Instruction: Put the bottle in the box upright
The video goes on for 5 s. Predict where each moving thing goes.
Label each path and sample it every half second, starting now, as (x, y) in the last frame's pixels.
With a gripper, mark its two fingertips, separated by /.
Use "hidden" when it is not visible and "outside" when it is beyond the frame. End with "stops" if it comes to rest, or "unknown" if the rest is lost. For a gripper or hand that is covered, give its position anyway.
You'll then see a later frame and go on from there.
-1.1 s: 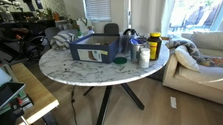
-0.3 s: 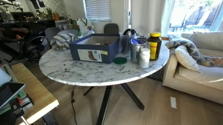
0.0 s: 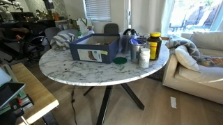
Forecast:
gripper: (53, 9)/(50, 10) (63, 15)/(61, 14) (67, 13)/(66, 12) (79, 19)/(80, 19) (88, 22)/(88, 19) (99, 32)/(98, 27) (103, 35)/(103, 31) (109, 41)/(109, 37) (109, 46)/(109, 42) (109, 47)/(109, 45) (110, 46)/(110, 45)

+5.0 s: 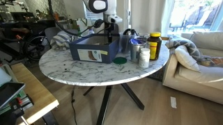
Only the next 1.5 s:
clear bottle with brown label: (102, 45) (100, 41) (99, 38) (90, 45)
gripper: (110, 46)/(110, 45) (107, 36)/(106, 35) (100, 28)/(99, 28) (92, 36)/(91, 35)

